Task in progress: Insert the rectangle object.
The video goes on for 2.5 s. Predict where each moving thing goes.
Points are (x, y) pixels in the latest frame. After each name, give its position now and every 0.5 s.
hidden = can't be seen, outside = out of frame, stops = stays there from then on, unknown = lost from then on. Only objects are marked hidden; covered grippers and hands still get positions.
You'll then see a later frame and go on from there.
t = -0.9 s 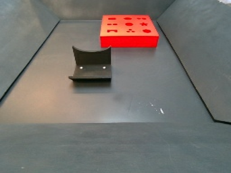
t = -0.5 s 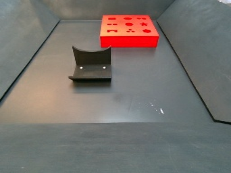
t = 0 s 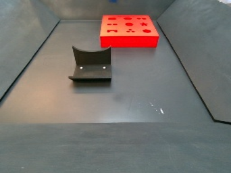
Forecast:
blue rectangular peg: (113, 1) (107, 5) (110, 7) (112, 9) stops

